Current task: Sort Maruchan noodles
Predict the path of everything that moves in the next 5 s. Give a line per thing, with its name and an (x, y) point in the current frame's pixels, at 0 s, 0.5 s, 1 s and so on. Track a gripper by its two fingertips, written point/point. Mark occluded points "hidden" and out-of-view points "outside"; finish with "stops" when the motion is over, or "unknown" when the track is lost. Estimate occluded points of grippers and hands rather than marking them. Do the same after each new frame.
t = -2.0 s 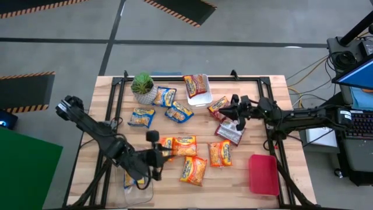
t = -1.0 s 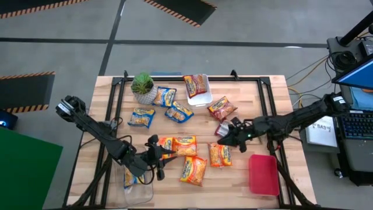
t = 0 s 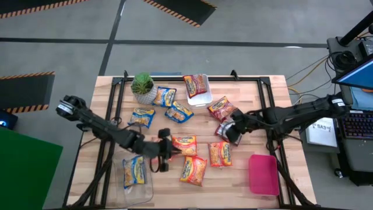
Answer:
orange noodle packet: (185, 146) (185, 146) (185, 146) (185, 146) (184, 146) (183, 146) (182, 146) (183, 146) (185, 145) (197, 142) (231, 152)
robot's left gripper: (182, 151)/(182, 151) (178, 145)/(178, 145) (178, 152)/(178, 152) (178, 154)/(178, 154) (176, 153)/(176, 153) (178, 153)/(178, 153) (178, 152)/(178, 152) (179, 152)/(179, 152) (178, 151)/(178, 151) (177, 139)/(177, 139) (175, 135)/(175, 135)
robot's right gripper: (226, 131)/(228, 130) (213, 131)/(217, 127) (204, 138)/(208, 134) (203, 140)/(207, 136) (198, 140)/(201, 136) (192, 143)/(195, 139) (183, 146)/(184, 141) (183, 144)/(185, 141) (185, 143)/(185, 143) (196, 137)/(196, 137) (234, 149)/(234, 149)

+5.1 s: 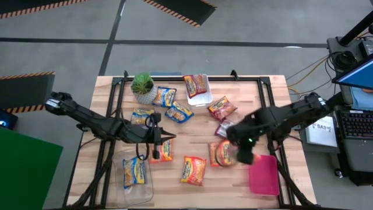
orange noodle packet: (238, 154) hidden hidden hidden hidden (262, 160) hidden hidden (261, 159) stops
robot's right gripper: (242, 153)/(242, 153) (269, 168)/(269, 168) (270, 166)/(270, 166) (265, 164)/(265, 164) (261, 161)/(261, 161) (262, 162)/(262, 162) (261, 163)/(260, 159) (255, 157)/(253, 153) (228, 147)/(228, 145) (217, 137)/(216, 136) (212, 111)/(212, 110)

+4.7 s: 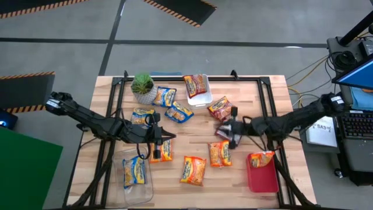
robot's left gripper: (176, 136)/(176, 136) (177, 134)/(177, 134) (177, 126)/(177, 126) (177, 134)/(177, 134) stops
robot's right gripper: (213, 127)/(213, 125) (211, 108)/(212, 107) (215, 101)/(215, 101) (224, 102)/(231, 98) (224, 104)/(232, 100) (224, 108)/(230, 106) (225, 107)/(228, 106) (227, 100)/(227, 100) (227, 97)/(227, 97) (225, 101)/(226, 100) (228, 98)/(236, 96)

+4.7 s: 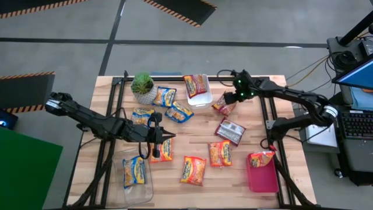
robot's left gripper: (175, 135)/(175, 135) (176, 133)/(176, 133) (176, 128)/(176, 128) (176, 128)/(176, 128) (176, 128)/(176, 128) (177, 132)/(177, 132) (177, 132)/(177, 132) (177, 132)/(177, 132) (175, 118)/(175, 118) (174, 133)/(174, 133) (174, 134)/(174, 134)
robot's right gripper: (226, 100)/(230, 99) (227, 99)/(235, 96) (222, 104)/(227, 101) (224, 100)/(224, 100) (228, 95)/(228, 95) (233, 96)/(233, 96) (230, 93)/(232, 93) (227, 91)/(233, 90) (227, 89)/(231, 88) (228, 96)/(231, 95) (230, 90)/(234, 86)

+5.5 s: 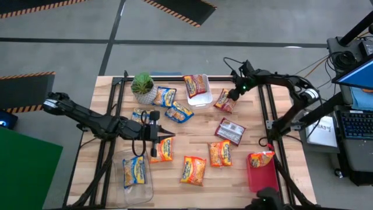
dark red noodle packet: (226, 101) (225, 95) (224, 89) (217, 85) (204, 85) (201, 90) stops
robot's left gripper: (175, 134)/(175, 134) (175, 134)/(175, 134) (175, 131)/(175, 131) (173, 123)/(173, 123) (168, 118)/(168, 118) (168, 119)/(168, 119) (168, 119)/(168, 119) (168, 120)/(168, 120) (168, 121)/(168, 121) (176, 126)/(176, 126) (182, 125)/(182, 125)
robot's right gripper: (227, 97)/(230, 94) (226, 96)/(226, 96) (227, 87)/(227, 87) (219, 78)/(219, 78) (205, 78)/(205, 78) (197, 80)/(197, 80) (194, 76)/(194, 76) (202, 109)/(202, 109) (209, 122)/(209, 122) (209, 117)/(209, 117) (214, 113)/(214, 113)

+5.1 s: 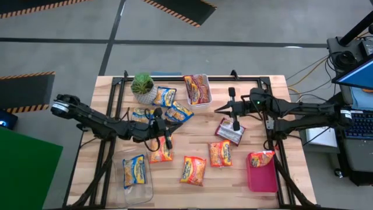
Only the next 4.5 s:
blue noodle packet: (179, 112) (179, 112) (179, 112) (179, 112) (179, 112) (179, 112) (183, 120) (186, 126) stops
robot's left gripper: (182, 123)/(182, 123) (183, 116)/(185, 121) (185, 120)/(188, 125) (184, 119)/(186, 125) (182, 118)/(185, 123) (180, 120)/(182, 124) (187, 131)/(187, 131) (188, 131)/(188, 131) (179, 125)/(179, 125) (176, 125)/(176, 125)
robot's right gripper: (214, 111)/(214, 111) (224, 82)/(224, 82) (220, 90)/(220, 90) (221, 92)/(221, 92) (221, 93)/(221, 93) (221, 94)/(221, 94) (221, 94)/(221, 94) (216, 111)/(216, 111) (205, 116)/(205, 116) (195, 119)/(195, 119)

